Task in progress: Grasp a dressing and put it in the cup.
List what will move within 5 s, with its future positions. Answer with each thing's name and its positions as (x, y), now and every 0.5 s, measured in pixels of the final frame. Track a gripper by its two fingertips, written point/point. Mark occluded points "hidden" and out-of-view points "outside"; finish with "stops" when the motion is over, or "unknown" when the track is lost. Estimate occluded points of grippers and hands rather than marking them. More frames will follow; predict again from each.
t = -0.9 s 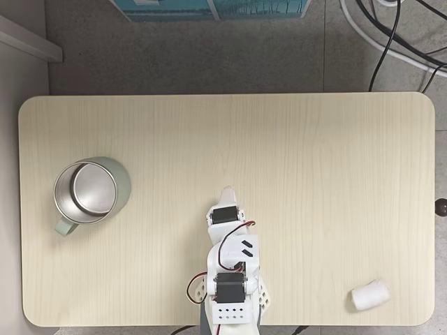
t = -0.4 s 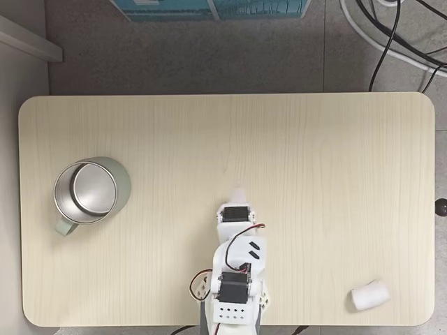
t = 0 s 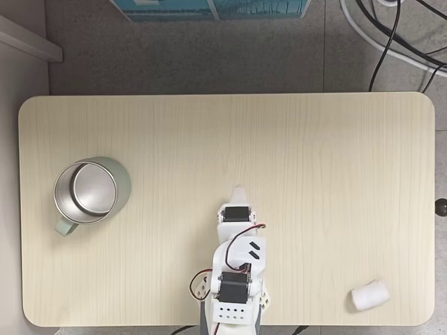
white rolled gauze dressing: (370, 295) (370, 295) (370, 295) (370, 295) (370, 295) (370, 295) hidden (366, 271) (316, 207) (219, 158) (116, 184)
white robot gripper: (238, 185)/(238, 188) (254, 193)/(253, 197) (307, 204)/(307, 211) (333, 261)/(350, 288) (355, 289)/(374, 312) (363, 281)/(372, 308) (366, 291)/(371, 307) (365, 265)/(367, 281) (316, 198)/(314, 214) (217, 149)/(221, 165) (105, 180)/(117, 191)

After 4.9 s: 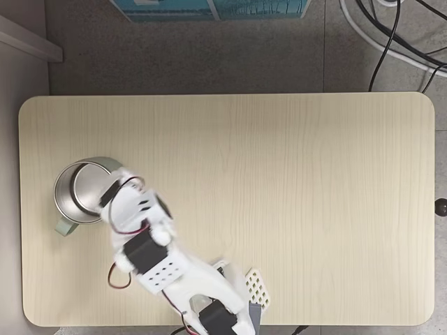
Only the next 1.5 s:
white rolled gauze dressing: (116, 184) hidden hidden (82, 188)
white robot gripper: (110, 178)/(122, 190) (85, 188)/(98, 197) (84, 189)/(98, 198) (73, 184)/(98, 199)

